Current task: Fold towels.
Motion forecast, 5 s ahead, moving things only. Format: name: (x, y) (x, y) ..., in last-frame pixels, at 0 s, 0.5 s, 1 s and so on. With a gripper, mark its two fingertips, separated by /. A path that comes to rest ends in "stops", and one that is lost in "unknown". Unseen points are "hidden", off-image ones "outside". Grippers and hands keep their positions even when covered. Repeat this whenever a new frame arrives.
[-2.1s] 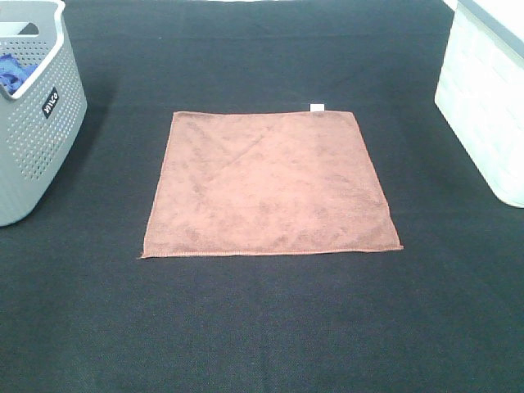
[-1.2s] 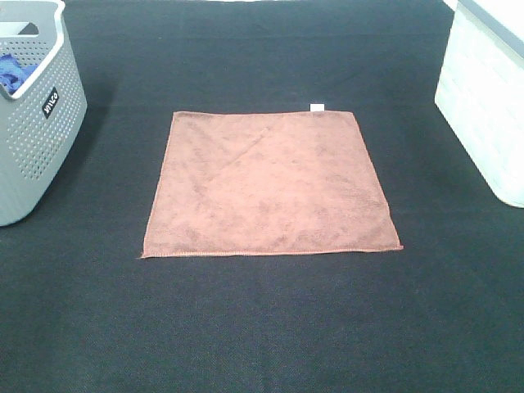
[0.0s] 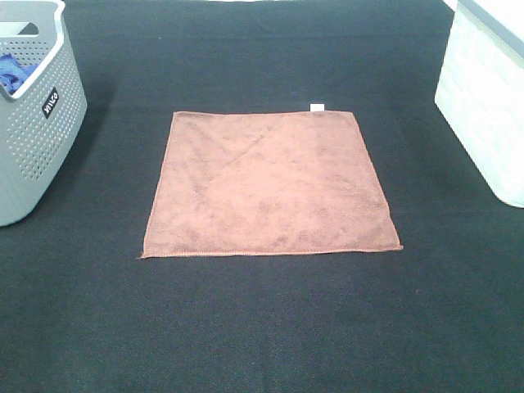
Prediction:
left gripper: outside outside outside outside outside outside outside (89, 241)/(55, 261) (120, 235)/(90, 252) (139, 236)/(112, 255) (170, 230)/(156, 240)
right gripper: outside outside outside outside outside outside outside (444, 179)/(503, 191) (389, 207)/(434, 222) (394, 200)/(431, 219) (367, 208)/(399, 220)

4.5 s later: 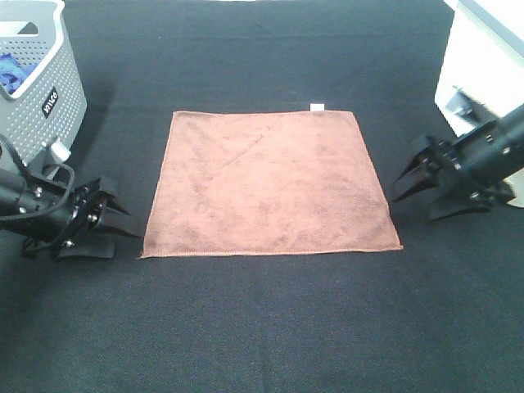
orange towel: (269, 186) (269, 185) (268, 188) (266, 197) (257, 212) (253, 191) (253, 169) (252, 166) (253, 170) stops
left gripper: (141, 236)/(114, 255) (173, 230)/(159, 239) (182, 235)/(177, 239) (156, 260)/(152, 265) (141, 276)/(137, 282) (146, 215)/(142, 220) (154, 151)/(150, 155) (162, 140)/(150, 146) (174, 139)/(142, 150) (166, 150)/(123, 164) (175, 166)/(154, 175)
right gripper: (394, 200)/(431, 219) (365, 208)/(397, 220) (356, 219)/(378, 226) (380, 234)/(384, 239) (390, 232)/(395, 237) (382, 176)/(386, 181) (362, 128)/(367, 132) (348, 128)/(361, 132) (341, 135)/(375, 141) (360, 138)/(407, 145) (363, 139)/(409, 147)

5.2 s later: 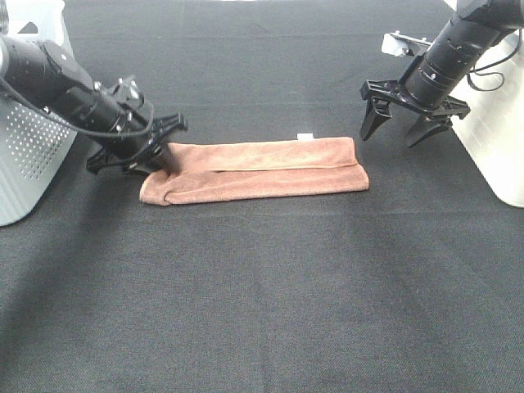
orange towel: (254, 170) (248, 166) (254, 164) (261, 162) (265, 162) (270, 164) (274, 163) stops
left gripper: (178, 169)/(171, 172) (168, 152)/(163, 155) (208, 142)/(203, 145) (250, 133)/(245, 136) (287, 134)/(282, 136) (316, 134)/(295, 149) (303, 79)/(262, 98) (239, 15)/(203, 41) (219, 0)/(190, 20) (215, 0)/(187, 15) outside
right gripper: (363, 139)/(409, 147) (363, 139)/(409, 147) (363, 139)/(409, 147) (363, 139)/(409, 147) (363, 139)/(409, 147) (362, 139)/(408, 146) (354, 129)/(403, 136) (265, 93)/(302, 117) (256, 129)/(288, 152) (299, 130)/(334, 145) (334, 85)/(378, 89)

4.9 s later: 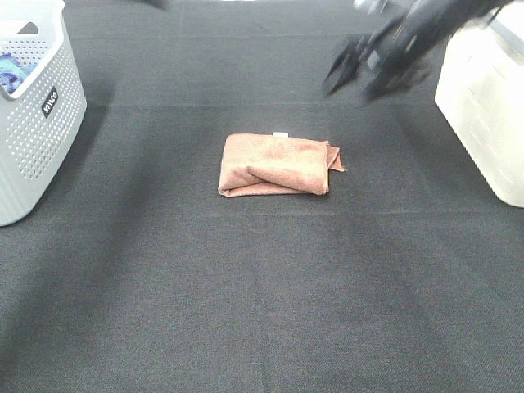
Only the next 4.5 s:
right gripper: (325, 93)/(365, 99) (359, 63)/(412, 60) (383, 42)/(447, 31) outside outside outside outside outside outside outside

